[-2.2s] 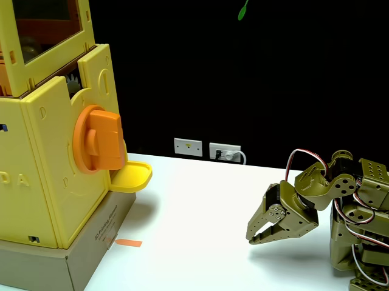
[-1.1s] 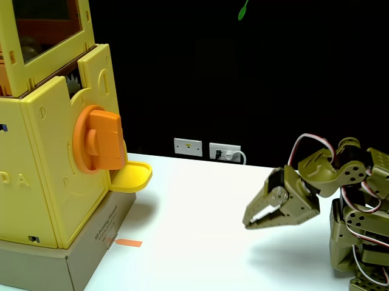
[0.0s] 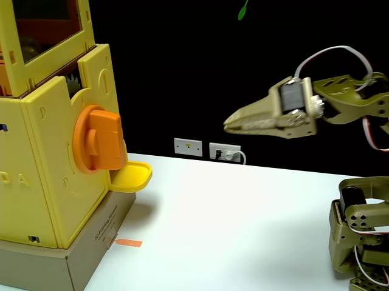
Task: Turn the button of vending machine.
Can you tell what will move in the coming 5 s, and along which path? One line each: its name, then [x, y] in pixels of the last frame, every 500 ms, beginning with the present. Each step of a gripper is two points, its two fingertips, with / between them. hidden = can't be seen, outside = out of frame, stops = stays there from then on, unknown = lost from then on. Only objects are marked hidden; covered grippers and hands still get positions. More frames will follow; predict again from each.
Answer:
gripper: [222, 127]/[222, 127] [175, 165]/[172, 165] [165, 156]/[164, 161] [145, 156]/[138, 166] [132, 151]/[120, 159] [114, 140]/[103, 145] [110, 137]/[103, 141] [110, 139]/[107, 140] [109, 140]/[106, 141] [108, 140]/[107, 135] [108, 139]/[111, 133]

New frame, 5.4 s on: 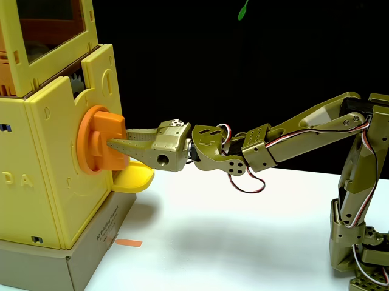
gripper: [108, 134]/[111, 132] [108, 130]/[112, 127] [131, 130]/[136, 121] [173, 159]/[170, 118] [158, 146]/[145, 157] [133, 140]/[117, 156] [118, 126]/[106, 136] [116, 127]/[108, 134] [113, 133]/[110, 137] [112, 139]/[110, 142] [111, 140]/[110, 138]

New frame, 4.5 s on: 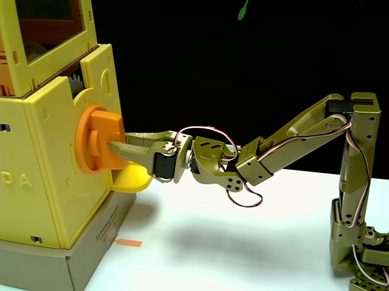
white toy capsule: hidden hidden hidden hidden [126, 165] [118, 165] [117, 164] [115, 164] stops
gripper: [112, 139]/[110, 142] [111, 140]/[110, 138] [109, 141]/[111, 134] [110, 136]/[113, 133] [111, 135]/[113, 133] [114, 125]/[119, 121] [143, 131]/[149, 124] [175, 137]/[179, 124] [194, 186]/[194, 185] [215, 214]/[215, 214] [239, 246]/[239, 246]

